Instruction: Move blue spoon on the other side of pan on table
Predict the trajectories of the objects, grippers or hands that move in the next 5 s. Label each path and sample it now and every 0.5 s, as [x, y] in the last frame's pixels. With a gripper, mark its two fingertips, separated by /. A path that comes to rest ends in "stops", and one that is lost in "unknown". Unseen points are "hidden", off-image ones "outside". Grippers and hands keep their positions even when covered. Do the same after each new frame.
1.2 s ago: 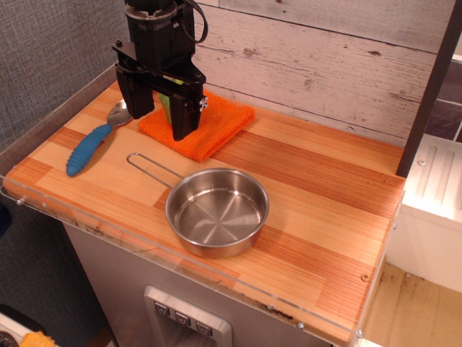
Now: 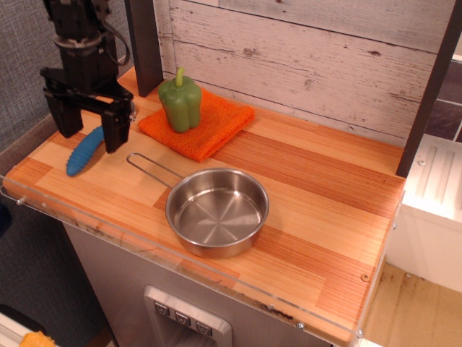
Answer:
spoon with blue handle: [98, 137] [98, 137] [98, 137] [98, 137] [84, 121] [75, 68] [177, 75] [305, 138] [374, 177] [356, 182] [341, 186]
black robot gripper: [70, 135]/[113, 150] [70, 133]/[113, 147] [67, 135]/[110, 148] [74, 139]/[106, 149] [70, 128]/[91, 135] [60, 74]/[83, 82] [156, 82]/[183, 90] [285, 147]/[312, 155] [356, 187]/[383, 196] [338, 190]/[365, 201] [323, 193]/[349, 205]

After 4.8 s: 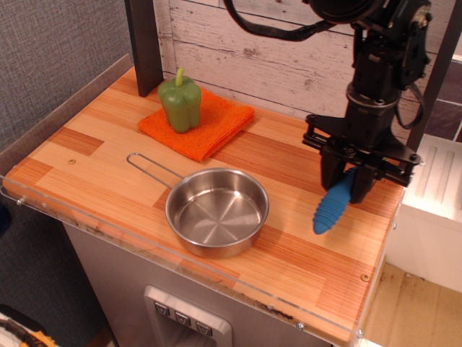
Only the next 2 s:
spoon with blue handle: [347, 184] [332, 189] stops
black robot gripper: [330, 191]/[356, 202] [313, 197]/[338, 208] [300, 197]/[346, 215] [261, 141]/[313, 160] [192, 100]/[243, 118]

